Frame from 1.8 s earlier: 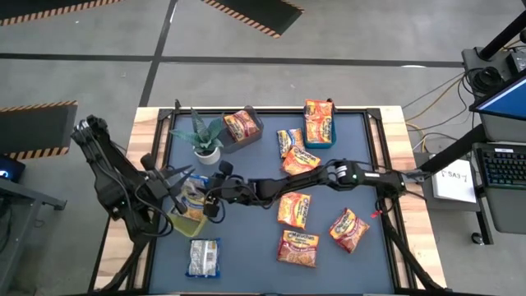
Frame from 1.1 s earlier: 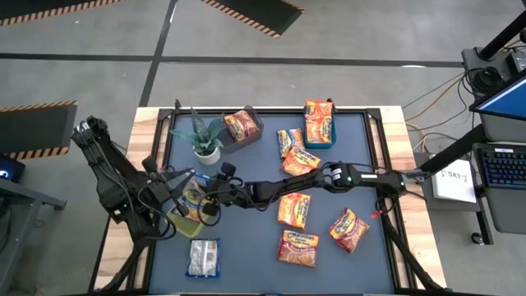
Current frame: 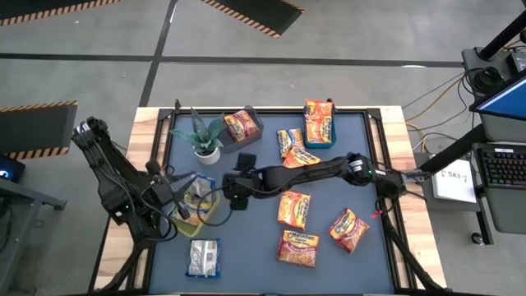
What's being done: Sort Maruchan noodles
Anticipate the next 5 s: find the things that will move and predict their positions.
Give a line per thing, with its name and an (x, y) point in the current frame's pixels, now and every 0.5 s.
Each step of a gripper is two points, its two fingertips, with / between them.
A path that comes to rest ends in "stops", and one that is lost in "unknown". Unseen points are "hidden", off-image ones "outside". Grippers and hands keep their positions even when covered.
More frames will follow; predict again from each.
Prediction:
robot's left gripper: (197, 172)/(198, 174) (207, 185)/(207, 186) (230, 202)/(230, 202) (246, 182)/(246, 182) (258, 170)/(258, 170) (265, 172)/(265, 172) (271, 168)/(271, 168) (280, 171)/(280, 171) stops
robot's right gripper: (233, 182)/(235, 169) (261, 187)/(263, 177) (281, 168)/(283, 163) (298, 159)/(299, 157) (304, 165)/(307, 159) (314, 171)/(320, 166) (317, 169)/(324, 165) (315, 163)/(323, 160) (307, 162)/(314, 158) (299, 166)/(304, 161) (302, 162)/(304, 160)

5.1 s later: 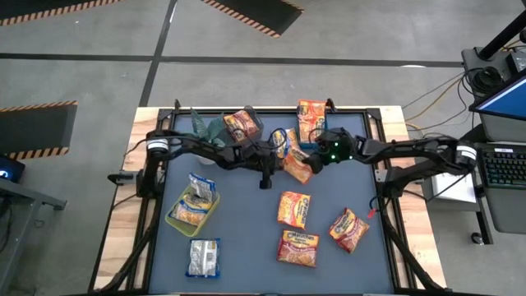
orange Maruchan noodle packet: (298, 165) (303, 146) (308, 126) (307, 127) (310, 125) (313, 125) (313, 124) (312, 123) (311, 125) stops
robot's left gripper: (282, 169)/(282, 169) (282, 161)/(282, 161) stops
robot's right gripper: (302, 161)/(304, 159) (306, 144)/(308, 141) (313, 123)/(314, 119) (311, 130)/(312, 126) (313, 128)/(315, 119) (316, 120)/(319, 112) (315, 132)/(315, 131) (312, 137)/(312, 137) (310, 140)/(310, 140) (311, 140)/(311, 140) (308, 137)/(308, 137)

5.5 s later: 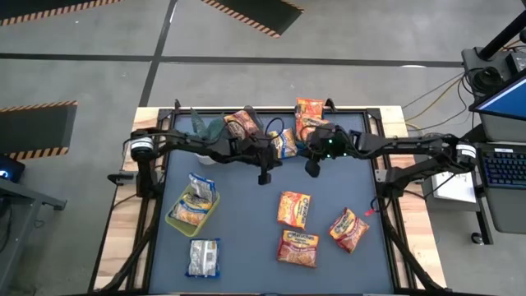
blue noodle packet: (283, 143) (283, 143) (284, 143) (280, 154) (273, 168) (265, 178) stops
robot's left gripper: (282, 164)/(282, 165) (277, 150)/(278, 156) (277, 152)/(278, 158) (275, 160)/(275, 161) (255, 186)/(255, 186) (254, 182)/(253, 185) (254, 175)/(253, 180) (252, 177)/(252, 181) (253, 180)/(252, 182) (252, 180)/(252, 182) (253, 185)/(252, 187)
robot's right gripper: (297, 153)/(297, 153) (297, 154)/(297, 154) (297, 154)/(297, 154) (297, 154)/(297, 154) (298, 156)/(298, 156) (298, 157)/(298, 157) (296, 154)/(296, 154) (291, 160)/(291, 160) (285, 166)/(285, 166) (282, 167)/(283, 166) (281, 172)/(287, 168)

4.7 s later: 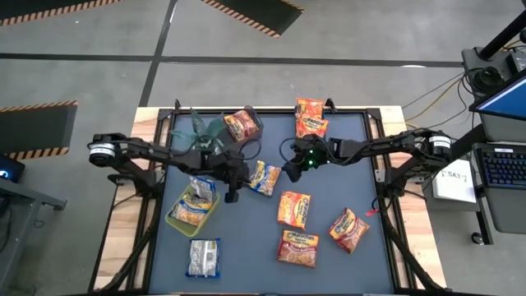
robot's left gripper: (251, 184)/(250, 186) (251, 187)/(251, 188) (250, 188)/(250, 190) (249, 188)/(249, 189) (250, 187)/(250, 189) (252, 186)/(252, 187) (251, 179)/(251, 181) (249, 169)/(249, 175) (248, 161)/(250, 175) (256, 169)/(256, 183) (256, 173)/(256, 180)
robot's right gripper: (282, 169)/(284, 166) (281, 171)/(289, 166) (274, 175)/(281, 170) (266, 173)/(272, 169) (263, 173)/(266, 171) (264, 172)/(265, 171) (266, 168)/(266, 167) (265, 175)/(265, 174) stops

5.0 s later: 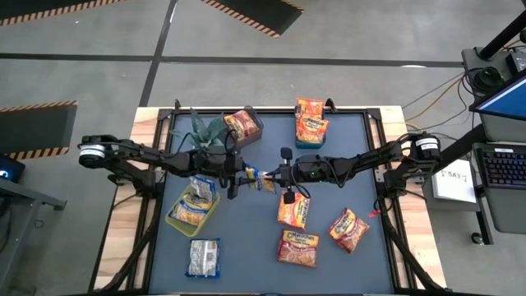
blue noodle packet: (261, 179) (260, 179) (255, 182) (232, 189) (209, 197) (204, 197) stops
robot's left gripper: (256, 173)/(256, 180) (256, 174)/(256, 179) (251, 176)/(250, 181) (228, 192)/(227, 196) (203, 190)/(203, 195) (201, 189)/(201, 194) (202, 192)/(202, 196) (200, 188)/(201, 195) (194, 182)/(195, 192) (189, 205)/(190, 207) (185, 206)/(185, 206)
robot's right gripper: (264, 177)/(264, 176) (265, 178)/(265, 170) (277, 171)/(277, 158) (282, 166)/(283, 153) (280, 168)/(280, 155) stops

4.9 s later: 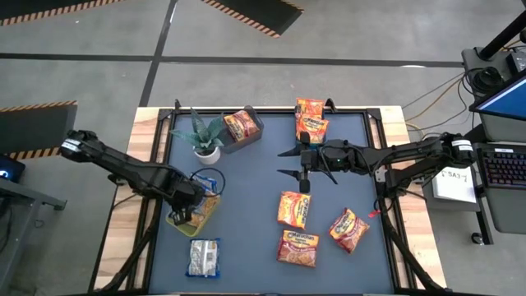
orange Maruchan noodle packet: (293, 210) (293, 210) (293, 210) (293, 209) (288, 201) (284, 186) (283, 184) stops
robot's left gripper: (184, 206)/(184, 206) (225, 195)/(225, 195) (247, 189)/(247, 190) (249, 183)/(249, 183) (249, 182)/(249, 182) (261, 181)/(261, 181) (271, 178)/(271, 178) (270, 185)/(270, 185) (271, 189)/(271, 189) stops
robot's right gripper: (278, 169)/(278, 157) (282, 173)/(283, 162) (292, 189)/(293, 183) (297, 201)/(297, 199) (291, 193)/(291, 193) (292, 174)/(293, 174) (303, 175)/(303, 175) (304, 172)/(306, 171) (297, 174)/(305, 169) (285, 179)/(292, 173) (281, 178)/(286, 173)

